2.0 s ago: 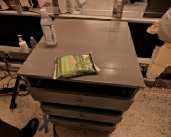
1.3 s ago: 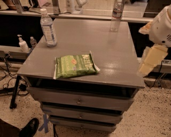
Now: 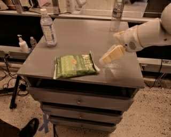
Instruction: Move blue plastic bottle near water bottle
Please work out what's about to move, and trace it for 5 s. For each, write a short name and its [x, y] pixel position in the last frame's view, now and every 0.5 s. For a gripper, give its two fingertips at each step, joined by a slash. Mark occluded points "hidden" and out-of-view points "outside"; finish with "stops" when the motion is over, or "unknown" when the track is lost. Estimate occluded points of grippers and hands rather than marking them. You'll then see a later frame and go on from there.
clear plastic bottle with blue label: [48, 29] [48, 29] [48, 29] [48, 29] [48, 29] [48, 29] [48, 29] [48, 29] [47, 29] [48, 29] [52, 28]
robot gripper: [102, 62]/[114, 36] [100, 61]/[112, 35] [94, 59]/[107, 34] [78, 53]/[94, 30] [66, 50]/[83, 28] [55, 48]/[73, 28] [45, 47]/[64, 28] [43, 42]/[59, 27] [41, 38]/[54, 27] [42, 35]/[52, 26] [47, 34]/[55, 26]

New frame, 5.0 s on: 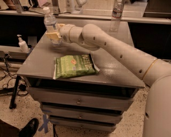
clear plastic bottle with blue label: [52, 28] [71, 26] [91, 25] [96, 25] [100, 25] [113, 22] [121, 18] [126, 15] [129, 16] [130, 18] [127, 19]
robot gripper: [47, 34]/[55, 26] [65, 33]/[74, 24] [84, 32]/[94, 23] [88, 32]/[99, 23] [93, 32]/[104, 23] [105, 29]/[116, 21] [112, 24]/[124, 18] [117, 20]/[129, 15] [121, 20]/[132, 16] [122, 22]/[133, 18] [120, 23]/[130, 20]

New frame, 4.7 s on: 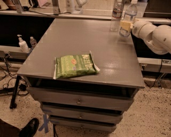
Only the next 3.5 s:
clear plastic bottle with blue label: [128, 19] [126, 20] [125, 21] [125, 21] stops
robot gripper: [121, 23]/[131, 19] [119, 23]/[129, 20] [118, 24]/[128, 20] [118, 25]/[128, 21] [117, 26]/[130, 21] [115, 28]/[135, 21] [117, 28]/[143, 20] [121, 28]/[148, 18]

